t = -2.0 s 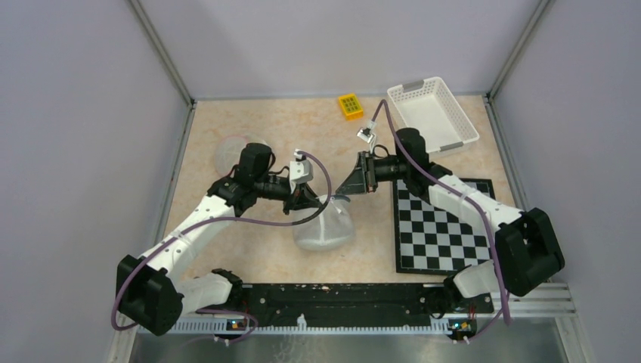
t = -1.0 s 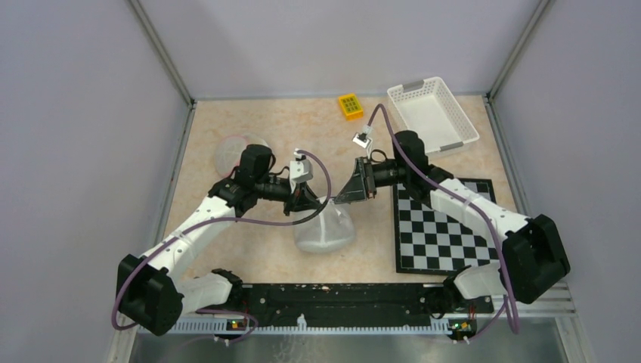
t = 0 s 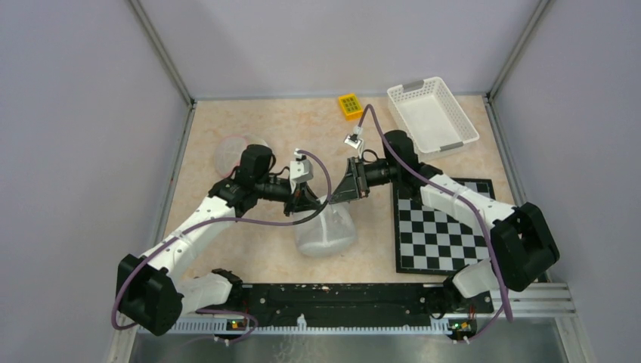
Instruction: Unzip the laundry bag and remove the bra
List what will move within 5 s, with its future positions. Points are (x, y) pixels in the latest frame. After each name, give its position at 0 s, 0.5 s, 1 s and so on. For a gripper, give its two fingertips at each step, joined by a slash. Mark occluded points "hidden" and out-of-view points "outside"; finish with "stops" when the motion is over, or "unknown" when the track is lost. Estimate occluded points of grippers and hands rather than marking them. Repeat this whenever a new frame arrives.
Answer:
white mesh laundry bag: (325, 228) (323, 225) (321, 223) (320, 223) (319, 223) (320, 224) (320, 223) (318, 220) (315, 216) stops
robot's left gripper: (324, 207)/(324, 207) (322, 206)/(322, 206) (318, 201)/(318, 201) (317, 202)/(317, 202) (318, 204)/(318, 204) (320, 205)/(320, 205) (321, 205)/(321, 205) (317, 201)/(317, 201) (316, 198)/(316, 198) (316, 185)/(316, 186) (306, 194)/(306, 222)
robot's right gripper: (328, 201)/(329, 200) (330, 199)/(330, 199) (338, 192)/(338, 192) (334, 190)/(335, 189) (329, 201)/(332, 199) (326, 204)/(328, 202) (326, 202)/(326, 202) (334, 196)/(334, 196) (339, 192)/(339, 192) (336, 185)/(336, 185) (332, 212)/(332, 212)

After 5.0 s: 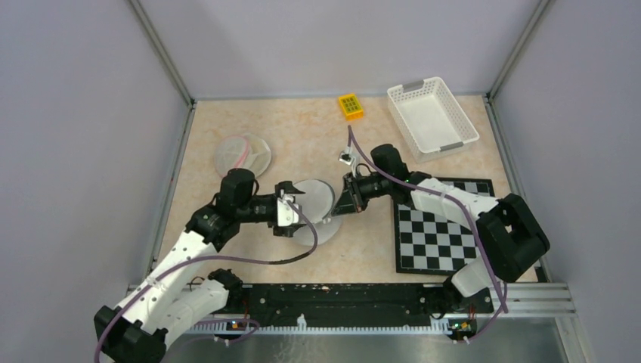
robot's left gripper: (306, 195)/(306, 224) (321, 210)/(321, 233) (319, 206)/(323, 223) (323, 214)/(323, 214) (324, 214)/(324, 214) (322, 211)/(322, 211) (321, 202)/(321, 202) (316, 204)/(317, 227) (317, 210)/(320, 229) (315, 216)/(315, 216) (311, 209)/(311, 209)

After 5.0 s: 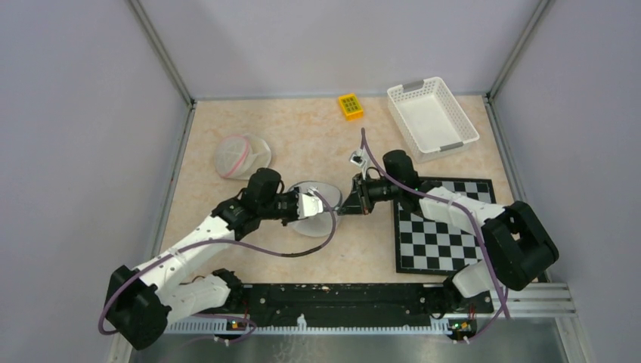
white mesh laundry bag: (314, 209) (320, 206) (322, 206) (323, 206) (324, 206) (321, 207) (327, 200) stops
robot's left gripper: (311, 208)/(311, 208) (315, 200)/(316, 220) (320, 213)/(320, 224) (312, 216)/(312, 216) (312, 209)/(314, 220) (325, 210)/(326, 227) (319, 212)/(319, 212) (314, 205)/(318, 221) (327, 207)/(330, 220) (319, 206)/(319, 206) (312, 202)/(314, 208)
robot's right gripper: (338, 211)/(338, 211) (334, 216)/(334, 216) (333, 216)/(333, 216) (343, 211)/(343, 211) (342, 212)/(342, 212) (342, 213)/(342, 213) (347, 213)/(347, 213) (349, 208)/(349, 208) (342, 202)/(342, 202) (346, 203)/(346, 203) (348, 201)/(348, 201)

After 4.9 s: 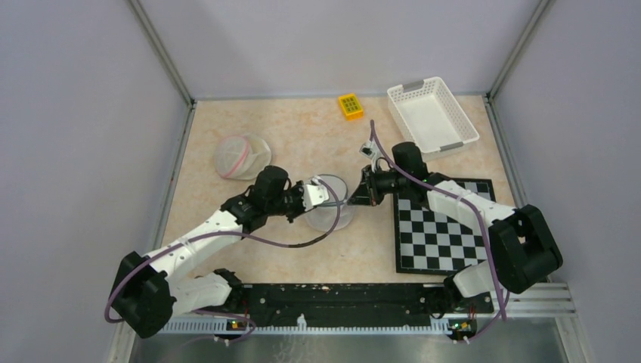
robot's left gripper: (313, 202)/(314, 207) (324, 200)/(326, 213) (318, 202)/(318, 202) (307, 194)/(308, 200) (326, 195)/(327, 212) (318, 200)/(318, 200) (308, 185)/(310, 197) (330, 198)/(331, 211) (319, 201)/(319, 201) (316, 190)/(318, 208) (330, 196)/(330, 206)

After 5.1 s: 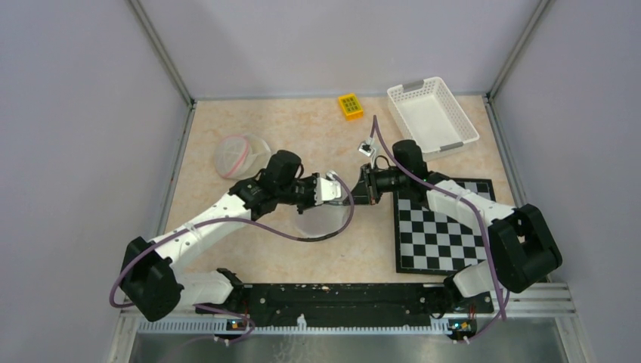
white mesh laundry bag: (324, 212) (322, 205) (323, 203) (324, 204) (324, 207) (322, 206) (322, 206) (321, 207) (320, 208) (320, 197) (328, 208)
robot's left gripper: (328, 199)/(329, 202) (314, 200)/(314, 200) (319, 191)/(321, 207) (326, 199)/(326, 207) (321, 200)/(321, 200) (320, 196)/(320, 196) (309, 204)/(310, 211) (288, 201)/(297, 221) (298, 204)/(307, 213) (305, 190)/(305, 190) (325, 205)/(325, 205)
robot's right gripper: (343, 202)/(343, 202) (352, 199)/(352, 199) (348, 199)/(348, 199) (344, 200)/(344, 200) (350, 196)/(350, 196) (351, 195)/(351, 195) (340, 199)/(340, 199) (339, 222)/(339, 222) (339, 225)/(339, 225) (337, 211)/(341, 207) (367, 173)/(373, 169)

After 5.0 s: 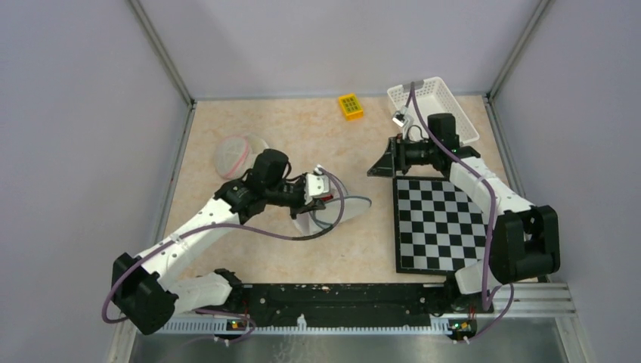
white mesh laundry bag: (329, 210) (327, 218) (319, 224) (317, 228) (316, 231) (316, 230) (316, 229) (319, 230) (321, 225) (320, 224) (324, 239)
red bra: (324, 205) (324, 208) (324, 203) (324, 203) (324, 204) (325, 202) (326, 201) (329, 201) (335, 194) (342, 191) (353, 203)
robot's left gripper: (325, 206)/(325, 206) (318, 239)/(317, 240) (295, 240)/(285, 255) (304, 221)/(299, 238) (329, 204)/(329, 213) (334, 200)/(332, 215) (331, 205)/(331, 205) (333, 202)/(333, 202) (332, 185)/(332, 185) (341, 190)/(341, 190) (349, 173)/(349, 173)
robot's right gripper: (367, 173)/(373, 169) (368, 169)/(373, 166) (358, 176)/(364, 173) (347, 185)/(354, 181) (340, 190)/(348, 188) (339, 194)/(345, 192) stops

